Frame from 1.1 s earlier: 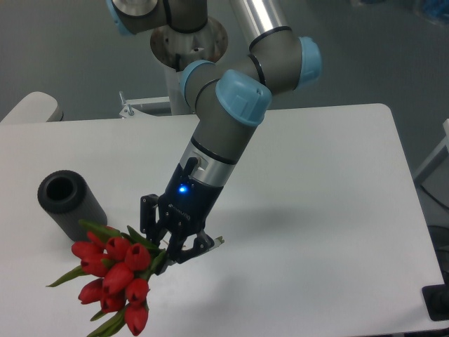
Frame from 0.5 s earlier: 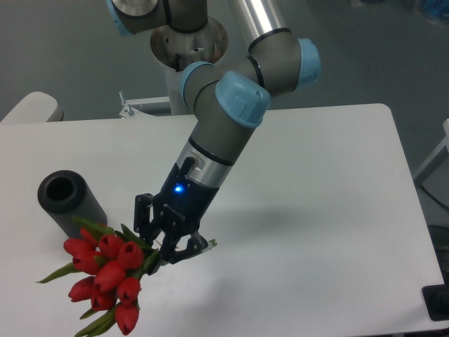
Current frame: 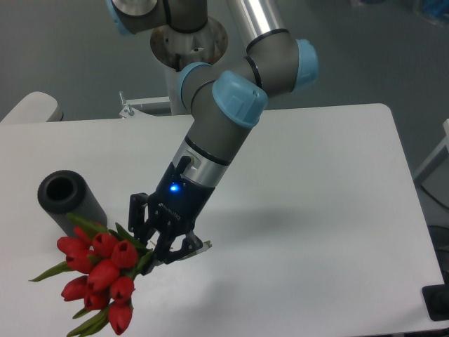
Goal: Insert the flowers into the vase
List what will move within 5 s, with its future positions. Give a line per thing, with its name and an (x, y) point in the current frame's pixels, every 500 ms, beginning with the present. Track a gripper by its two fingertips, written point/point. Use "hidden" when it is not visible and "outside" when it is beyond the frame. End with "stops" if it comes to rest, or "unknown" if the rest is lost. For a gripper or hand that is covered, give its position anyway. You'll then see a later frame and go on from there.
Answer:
red tulip bouquet: (105, 270) (74, 244) (48, 188) (29, 143) (21, 131) (14, 122) (21, 139) (32, 160) (40, 178) (39, 183) (38, 182)
gripper: (146, 273)/(132, 261) (108, 259)/(96, 244) (70, 210)/(61, 192) (36, 173)/(29, 154) (15, 154)/(9, 135) (11, 156)/(6, 138) (22, 166)/(18, 149) (44, 186)/(40, 170) (53, 196)/(47, 177) (70, 207)/(57, 164) (88, 206)/(74, 166)

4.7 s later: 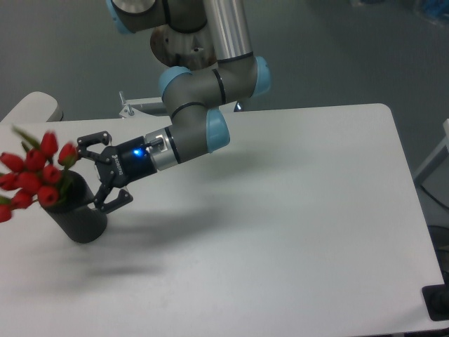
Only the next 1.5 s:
gripper: (73, 207)/(60, 165) (91, 206)/(76, 167) (180, 216)/(154, 184) (264, 222)/(229, 197)

